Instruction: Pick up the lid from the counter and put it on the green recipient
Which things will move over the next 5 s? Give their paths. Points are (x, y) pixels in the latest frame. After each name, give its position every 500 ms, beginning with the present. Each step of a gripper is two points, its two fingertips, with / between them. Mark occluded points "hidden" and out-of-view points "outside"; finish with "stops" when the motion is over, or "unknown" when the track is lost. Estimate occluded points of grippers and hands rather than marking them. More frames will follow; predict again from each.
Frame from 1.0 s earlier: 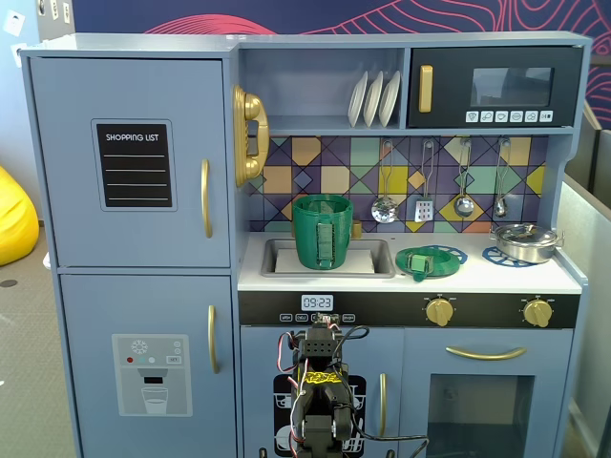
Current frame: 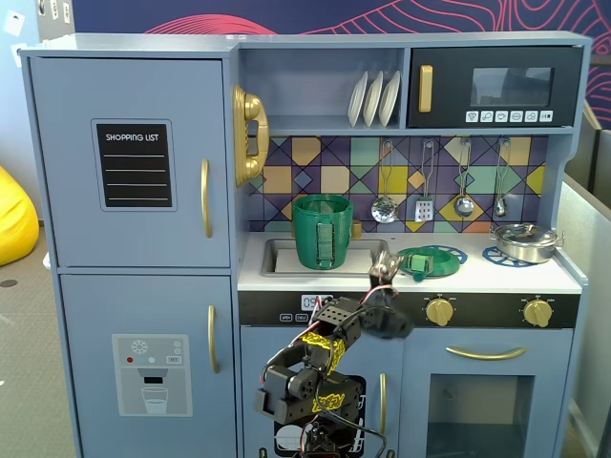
green lid: (428, 262) (428, 262) (428, 262) (428, 262) (427, 262) (424, 230) (395, 216) (359, 209) (324, 201) stops
black robot gripper: (390, 298)/(405, 309) (406, 271)/(427, 281) (411, 263)/(433, 271) (414, 261)/(432, 267) (414, 261)/(427, 265) (410, 234)/(424, 237) (383, 220)/(398, 222) (352, 211)/(366, 212) (321, 201)/(334, 202) (319, 204)/(333, 203) (314, 203)/(336, 202)

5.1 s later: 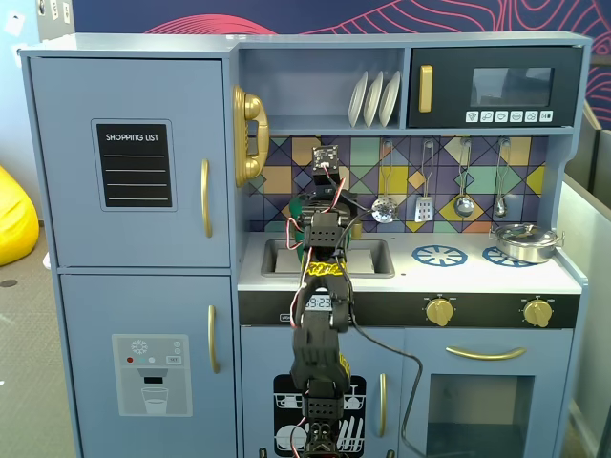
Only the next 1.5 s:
black robot gripper: (313, 202)/(337, 202) (313, 250)/(331, 249) (317, 305)/(328, 305) (320, 337)/(327, 337)

